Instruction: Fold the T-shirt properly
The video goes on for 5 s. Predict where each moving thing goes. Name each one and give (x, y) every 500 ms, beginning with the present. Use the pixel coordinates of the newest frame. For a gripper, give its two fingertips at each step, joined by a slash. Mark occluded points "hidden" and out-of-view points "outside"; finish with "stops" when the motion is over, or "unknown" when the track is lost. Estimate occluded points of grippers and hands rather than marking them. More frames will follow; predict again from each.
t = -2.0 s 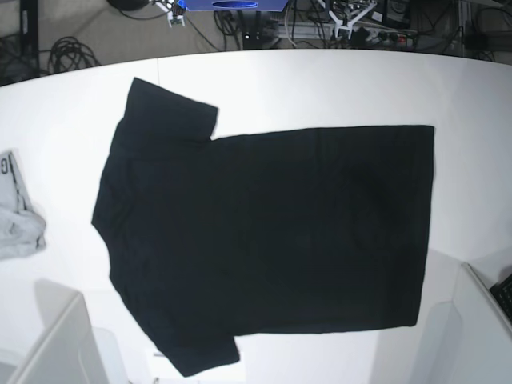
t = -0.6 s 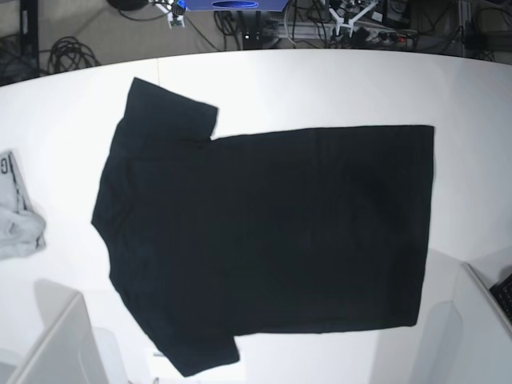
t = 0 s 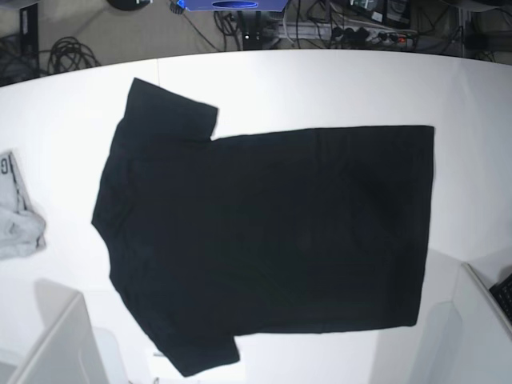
black T-shirt: (258, 227) (258, 227) (258, 227) (258, 227) (258, 227) (258, 227) (258, 227) (258, 227) (258, 227) (258, 218) (257, 207)
robot's left gripper: outside outside (402, 41)/(402, 41) (419, 60)/(418, 60) (437, 84)/(409, 84) (435, 97)/(408, 97) (434, 101)/(409, 104) (453, 112)/(433, 122) (437, 139)/(416, 149) (420, 144)/(420, 144) (421, 126)/(420, 126)
robot's right gripper: outside outside (99, 52)/(98, 52) (123, 97)/(116, 94) (126, 122)/(110, 112) (135, 115)/(120, 106) (136, 107)/(135, 107) (136, 109)/(135, 108) (136, 109)/(136, 108) (130, 108)/(130, 108) (121, 90)/(120, 90)

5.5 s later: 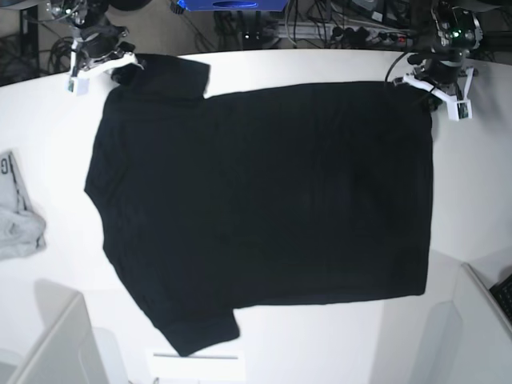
black T-shirt: (256, 195) (256, 201) (259, 214) (260, 225) (260, 233) (261, 236) (268, 242) stops
robot's left gripper: (425, 114)/(424, 115) (419, 136)/(418, 136) (422, 157)/(421, 157) (424, 172)/(423, 172) (428, 193)/(427, 193) (433, 200)/(432, 200) (450, 196)/(449, 197) (443, 203)/(443, 204) (474, 209)/(451, 228) (486, 150)/(468, 170) (478, 131)/(462, 151)
robot's right gripper: (123, 88)/(122, 87) (126, 130)/(125, 130) (131, 186)/(131, 185) (136, 219)/(136, 219) (146, 236)/(146, 235) (144, 247)/(143, 246) (144, 247)/(143, 247) (152, 245)/(152, 245) (141, 237)/(131, 229) (116, 173)/(104, 149) (121, 180)/(109, 157)

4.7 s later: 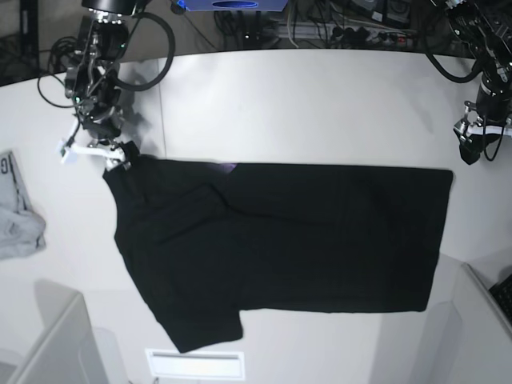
black T-shirt: (269, 242) (269, 242) (269, 242) (269, 242) (272, 238) (266, 206) (257, 173) (256, 164) (257, 160) stops
robot's left gripper: (486, 146)/(467, 164) (473, 139)/(459, 160) (458, 176)/(447, 198) (449, 182)/(447, 186) (451, 173)/(450, 174) (445, 139)/(443, 140) (444, 109)/(443, 109) (442, 89)/(441, 89) (469, 88)/(443, 101) (496, 108)/(469, 125) (509, 136)/(482, 152)
robot's right gripper: (119, 172)/(106, 148) (121, 183)/(109, 160) (122, 183)/(110, 160) (123, 178)/(117, 168) (125, 163)/(124, 161) (108, 131)/(107, 130) (92, 99)/(92, 97) (91, 91)/(90, 89) (93, 97)/(83, 81) (75, 147)/(63, 132) (106, 216)/(92, 203)

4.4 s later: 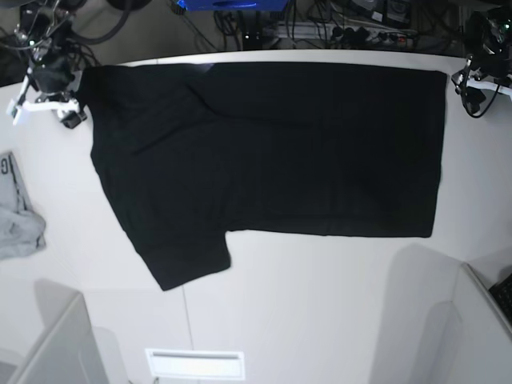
robot's left gripper: (495, 99)/(469, 115) (508, 135)/(481, 152) (510, 136)/(485, 151) (500, 142)/(496, 144) (508, 138)/(486, 151) (498, 183)/(474, 196) (468, 224)/(445, 236) (443, 231)/(420, 241) (435, 232)/(427, 236) (430, 229)/(429, 229) (430, 226)/(429, 226)
robot's right gripper: (70, 132)/(59, 117) (103, 203)/(89, 190) (134, 253)/(117, 242) (139, 269)/(116, 260) (157, 266)/(135, 259) (146, 258)/(146, 258) (147, 259)/(147, 259) (146, 258)/(145, 258) (145, 258)/(144, 257) (149, 255)/(149, 255) (137, 262)/(137, 262)

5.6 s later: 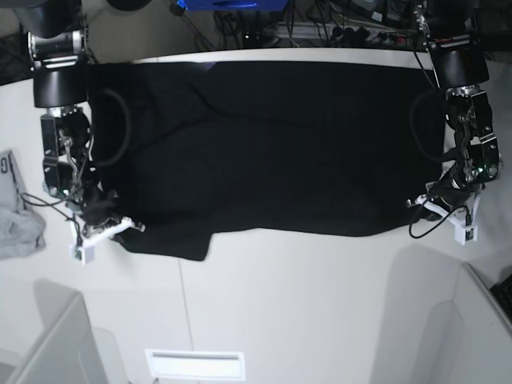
black T-shirt: (260, 152) (261, 144) (258, 128) (260, 124) (263, 120) (265, 117) (265, 117) (265, 117) (265, 119) (266, 139) (268, 158)
robot's left gripper: (426, 219)/(426, 219) (445, 205)/(444, 205) (451, 179)/(450, 179) (449, 166)/(448, 166) (449, 160)/(448, 160) (448, 153)/(447, 153) (449, 151)/(446, 151) (485, 160)/(460, 164) (438, 135)/(438, 135) (425, 167)/(425, 167) (442, 195)/(442, 195)
robot's right gripper: (122, 245)/(122, 245) (108, 235)/(108, 235) (96, 207)/(96, 207) (86, 176)/(86, 175) (99, 139)/(98, 139) (102, 122)/(102, 122) (102, 122)/(102, 121) (87, 127)/(77, 120) (118, 133)/(118, 133) (120, 164)/(119, 164) (110, 187)/(110, 187)

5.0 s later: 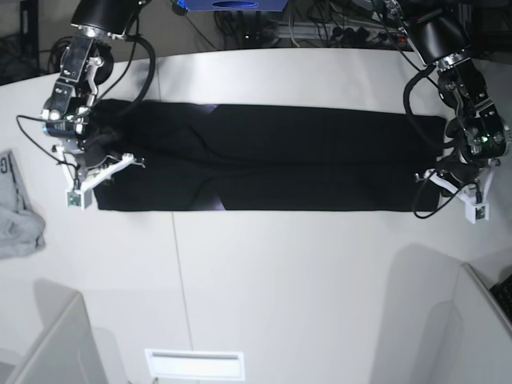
black T-shirt: (268, 158) (268, 158) (268, 158) (268, 158) (276, 157) (286, 156) (284, 155) (272, 154) (263, 155) (257, 156) (254, 156)
robot's left gripper: (442, 195)/(442, 195) (484, 172)/(447, 173) (459, 160)/(422, 165) (450, 169)/(413, 176) (426, 176)/(417, 177) (446, 173)/(443, 173) (442, 168)/(438, 168) (388, 157)/(385, 156) (357, 159)/(354, 159) (325, 179)/(322, 179) (307, 176)/(304, 176)
robot's right gripper: (110, 187)/(110, 187) (111, 183)/(111, 183) (113, 177)/(113, 177) (114, 173)/(114, 172) (122, 170)/(122, 170) (130, 167)/(130, 167) stops

